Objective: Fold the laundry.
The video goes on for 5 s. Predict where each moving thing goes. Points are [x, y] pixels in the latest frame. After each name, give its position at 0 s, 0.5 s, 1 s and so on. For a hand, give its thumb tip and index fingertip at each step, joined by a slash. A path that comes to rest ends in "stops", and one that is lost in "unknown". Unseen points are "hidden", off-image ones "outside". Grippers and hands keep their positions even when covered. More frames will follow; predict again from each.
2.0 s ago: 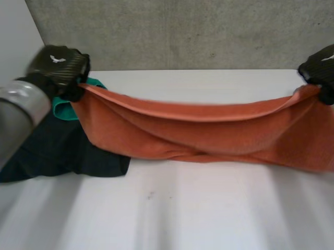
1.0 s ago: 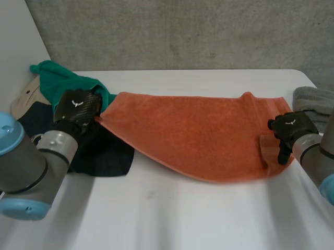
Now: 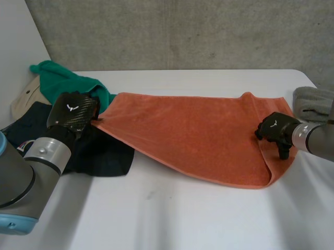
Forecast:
orange towel: [202, 135] [202, 135] [202, 136] [202, 137] [202, 137] [200, 140] [198, 141] [196, 141] [199, 152] [205, 171] [205, 153]
left robot hand: [92, 125]/[97, 117] [89, 127]/[93, 118] [88, 128]/[93, 119] [88, 128]/[92, 120] [88, 132]/[92, 123] [86, 142]/[90, 131] [84, 143]/[88, 133] [82, 144]/[85, 134] [79, 160]/[85, 148] [76, 187]/[86, 172] [100, 130]/[109, 116]
right robot hand: [284, 158]/[258, 136] [302, 145]/[279, 127] [287, 156]/[263, 132] [279, 161]/[256, 136] [285, 157]/[265, 136] [308, 158]/[283, 124] [314, 160]/[292, 132] [317, 162]/[299, 142] [322, 170]/[309, 155] [329, 182]/[321, 170] [332, 146]/[326, 130]

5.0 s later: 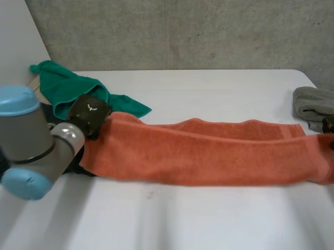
orange towel: [205, 153] [209, 146] [224, 145] [226, 148] [217, 153] [204, 154] [197, 154] [196, 155] [194, 154] [192, 154] [222, 129]
left robot hand: [100, 130]/[109, 116] [113, 131]/[127, 98] [121, 133]/[132, 95] [124, 140]/[134, 99] [124, 150]/[140, 103] [127, 152]/[143, 103] [156, 150]/[173, 100] [200, 145]/[221, 95] [203, 142]/[235, 90] [206, 138]/[248, 86] [207, 128]/[255, 71]
right robot hand: [332, 146]/[326, 130] [319, 152]/[310, 119] outside outside [243, 168]/[222, 126] [197, 148]/[183, 134] [193, 140]/[185, 126] [233, 146]/[225, 107] [219, 136]/[211, 116] [205, 127]/[197, 126] [229, 105]/[222, 108]

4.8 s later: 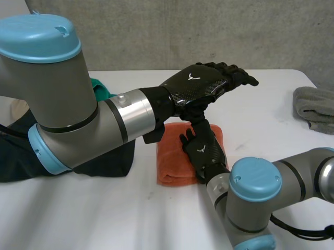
orange towel: [191, 154] [268, 91] [317, 67] [324, 102] [324, 105] stops
black shorts: [65, 145] [65, 145] [65, 145] [65, 145] [65, 145] [65, 145] [68, 142] [70, 140] [160, 140] [179, 148] [157, 139]
left robot hand: [208, 136]/[257, 83] [205, 116]/[252, 53] [205, 110]/[251, 42] [210, 126]/[257, 61] [152, 138]/[186, 87] [39, 148]/[46, 124] [53, 146]/[60, 126] [68, 144]/[74, 127] [164, 147]/[176, 121] [126, 176]/[142, 136] [93, 89]/[101, 64]
right robot hand: [197, 121]/[188, 131] [276, 82]/[271, 72] [324, 58]/[321, 36] outside outside [268, 145]/[249, 98] [271, 144]/[254, 96] [275, 143]/[258, 95] [287, 136]/[274, 86] [281, 141]/[265, 92] [279, 144]/[263, 95]

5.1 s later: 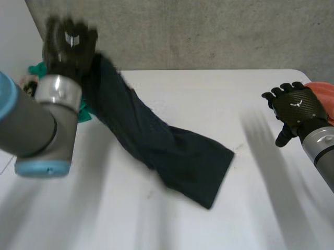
black shorts: [151, 136] [194, 168] [194, 168] [193, 116] [184, 55] [176, 129] [182, 133] [184, 117] [201, 73] [198, 144] [198, 145]
left robot hand: [89, 65]/[95, 44] [236, 186]/[275, 138] [127, 149]/[145, 108] [141, 77]/[145, 63] [133, 76]/[140, 52] [118, 155]/[131, 105] [135, 155]/[146, 120] [131, 125]/[141, 110] outside [131, 58]/[136, 8] [150, 151]/[157, 108]
right robot hand: [279, 144]/[263, 95] [320, 126]/[312, 74] [249, 176]/[235, 135] [244, 83]/[240, 60] [246, 63]/[236, 41] [239, 147]/[217, 105] [246, 156]/[230, 116] [260, 111]/[250, 96] outside [243, 82]/[241, 37] [264, 139]/[249, 102]

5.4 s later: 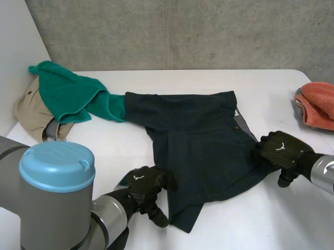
black shorts: [198, 146] [200, 146] [200, 139] [209, 146] [215, 161] [215, 163] [216, 158] [218, 150] [222, 139] [227, 132] [231, 133]
left robot hand: [164, 224]/[174, 187] [175, 217]/[183, 191] [161, 174]/[167, 159] [128, 131]/[144, 104] [133, 190]/[152, 139] [140, 206]/[149, 184] [148, 173]/[156, 154] [156, 129]/[166, 105] [156, 117]/[164, 98] [154, 116]/[161, 97] [152, 119]/[159, 88]
right robot hand: [282, 184]/[256, 154] [274, 171]/[258, 155] [291, 146]/[276, 131] [298, 122]/[284, 113] [281, 140]/[267, 130] [282, 142]/[268, 131] [284, 134]/[271, 123] [285, 124]/[274, 115] [287, 114]/[276, 104] [290, 109]/[280, 98] [296, 109]/[286, 98]

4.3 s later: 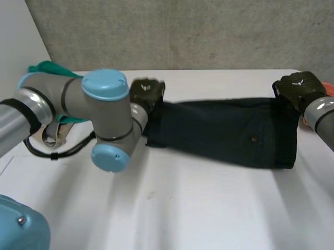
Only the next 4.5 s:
black shorts: [225, 131] [229, 133] [233, 134] [237, 135] [216, 135] [211, 135] [211, 137] [211, 137] [238, 104] [283, 49]
left robot hand: [156, 115]/[162, 100] [153, 118]/[160, 91] [150, 121]/[158, 83] [148, 124]/[156, 74] [154, 102]/[163, 50] [191, 127]/[204, 84] [194, 129]/[209, 92] [214, 146]/[259, 94] [221, 141]/[274, 75] [214, 117]/[257, 41]
right robot hand: [288, 108]/[277, 97] [294, 109]/[284, 98] [300, 110]/[290, 98] [305, 110]/[296, 99] [225, 119]/[208, 75] [232, 134]/[220, 94] [245, 138]/[231, 98] [228, 152]/[214, 121] [249, 122]/[237, 97] [300, 62]/[292, 38]

